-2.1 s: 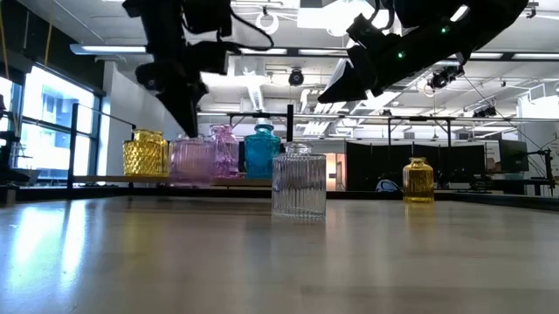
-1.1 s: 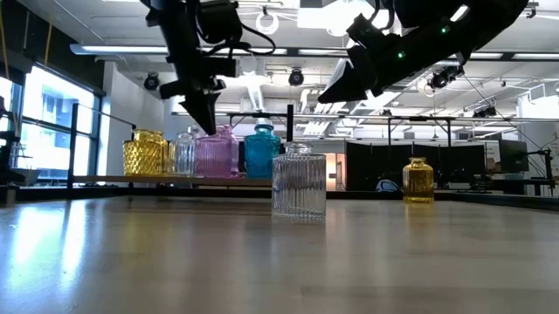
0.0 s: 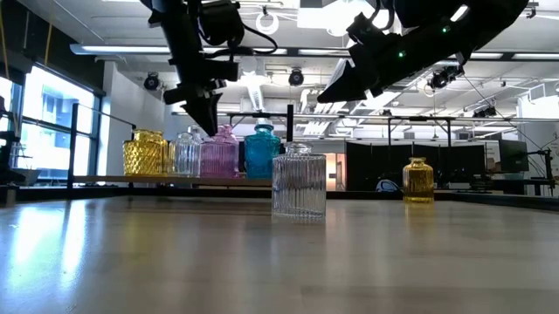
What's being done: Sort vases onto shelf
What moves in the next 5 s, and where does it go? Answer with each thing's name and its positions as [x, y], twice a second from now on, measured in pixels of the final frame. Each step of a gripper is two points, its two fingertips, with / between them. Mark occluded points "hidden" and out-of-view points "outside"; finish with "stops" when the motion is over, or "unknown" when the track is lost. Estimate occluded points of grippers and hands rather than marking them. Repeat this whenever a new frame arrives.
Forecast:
clear ribbed glass vase: [299, 181] [299, 181] [299, 181] [299, 181] [299, 181] [299, 181] [299, 181] [296, 181] [282, 181] [273, 181] [238, 180]
robot's left gripper: [215, 133]/[213, 135] [216, 130]/[215, 132] [230, 144]/[230, 144] [232, 147]/[232, 147] [231, 147]/[231, 147] [233, 132]/[233, 132] [221, 131]/[221, 131] [218, 135]/[218, 135] [214, 139]/[214, 139] [208, 145]/[208, 145] [197, 146]/[197, 146]
robot's right gripper: [318, 100]/[318, 100] [318, 100]/[318, 100] [319, 103]/[319, 103] [319, 103]/[319, 103] [319, 103]/[319, 103] [319, 103]/[319, 103] [324, 96]/[323, 100] [337, 157]/[337, 157] [308, 167]/[308, 167] [292, 169]/[292, 169] [245, 167]/[245, 167]

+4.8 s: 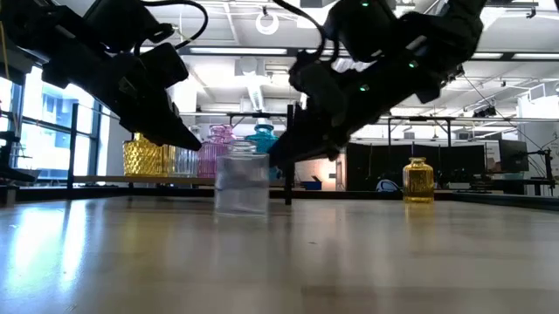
clear ribbed glass vase: [242, 180] [233, 180] [224, 180] [215, 180] [205, 180] [204, 180] [198, 179] [188, 178] [176, 177] [170, 172] [173, 161]
robot's left gripper: [199, 148]/[199, 148] [194, 146]/[194, 146] [192, 147]/[192, 147] [190, 124]/[189, 122] [206, 137]/[203, 132] [215, 148]/[210, 145] [205, 152]/[202, 150] [201, 153]/[196, 151] [193, 156]/[190, 155] [174, 135]/[173, 134] [173, 117]/[173, 117]
robot's right gripper: [265, 162]/[265, 162] [270, 166]/[270, 166] [251, 167]/[251, 167] [229, 160]/[229, 160] [226, 171]/[226, 171] [249, 163]/[249, 163] [251, 164]/[251, 164] stops

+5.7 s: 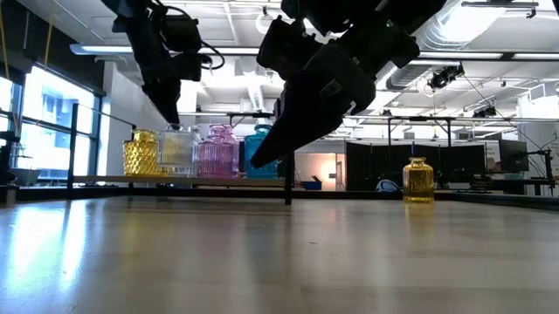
robot's left gripper: [177, 129]/[177, 129] [177, 137]/[177, 137] [175, 137]/[175, 137] [175, 138]/[175, 137] [172, 138]/[172, 138] [172, 134]/[172, 135] [161, 135]/[161, 135] [158, 142]/[158, 142] [163, 141]/[163, 141] [178, 99]/[178, 99] [204, 70]/[204, 70]
robot's right gripper: [254, 164]/[254, 164] [254, 164]/[254, 164] [254, 164]/[254, 164] [254, 164]/[254, 164] [254, 164]/[254, 164] [254, 164]/[254, 164] [255, 164]/[255, 164] [255, 165]/[255, 165] [256, 165]/[256, 165] [284, 141]/[284, 141] [361, 127]/[361, 127]

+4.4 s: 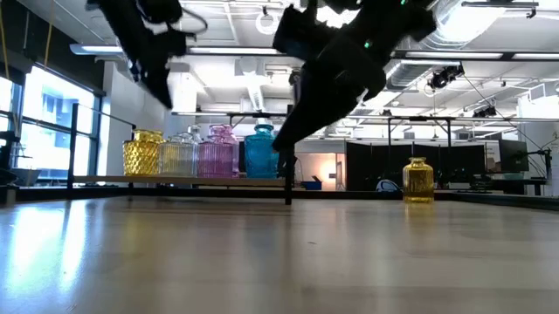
yellow ribbed glass vase: [418, 180] [418, 180] [418, 180] [418, 180] [418, 180] [417, 180] [412, 180] [393, 174] [335, 138] [251, 116] [184, 145]
robot's left gripper: [169, 113]/[169, 113] [201, 73]/[201, 73] [199, 80]/[199, 80] [195, 84]/[195, 84] stops
robot's right gripper: [272, 152]/[272, 152] [343, 132]/[343, 132] [405, 123]/[407, 123] [408, 140]/[430, 141] [404, 160]/[427, 160] [403, 167]/[423, 167] [406, 166]/[416, 165] [389, 155]/[398, 156] [348, 106]/[354, 111] [245, 68]/[252, 74] [175, 105]/[185, 108]

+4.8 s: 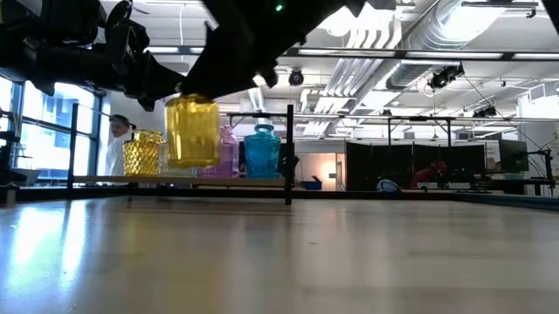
yellow ribbed glass vase: [192, 130] [172, 167] [171, 169] [171, 171] [170, 172] [170, 172] [170, 172] [170, 172] [168, 171] [163, 171] [136, 152]
robot's left gripper: [195, 84]/[195, 84] [195, 84]/[195, 84] [195, 84]/[195, 84] [195, 84]/[195, 84] [194, 85]/[194, 85] [195, 85]/[195, 85] [176, 90]/[176, 87] [180, 117]/[177, 109] [176, 143]/[172, 137] [173, 145]/[171, 144] [148, 128]/[147, 127]
robot's right gripper: [189, 89]/[198, 93] [163, 124]/[174, 126] [164, 136]/[175, 138] [158, 105]/[177, 109] [244, 104]/[246, 104] [285, 110]/[286, 110] [320, 100]/[320, 100] stops

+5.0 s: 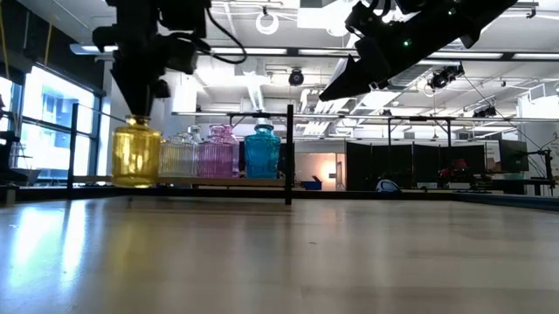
yellow ribbed glass vase: [136, 152] [132, 151] [129, 151] [125, 150] stops
robot's left gripper: [148, 128]/[147, 127] [125, 122]/[125, 122] [125, 126]/[126, 126] [129, 130]/[129, 130] [125, 132]/[127, 132] [124, 131]/[126, 131] [122, 130]/[124, 131] [134, 117]/[136, 117] [122, 106]/[122, 106] [185, 72]/[185, 72] [197, 68]/[197, 68]
robot's right gripper: [320, 99]/[320, 99] [319, 98]/[319, 98] [319, 98]/[319, 98] [320, 99]/[320, 99] [320, 99]/[320, 99] [320, 99]/[320, 99] [320, 99]/[320, 99] [320, 99]/[320, 99] [320, 100]/[320, 100] [323, 103]/[323, 103] [331, 98]/[331, 98]

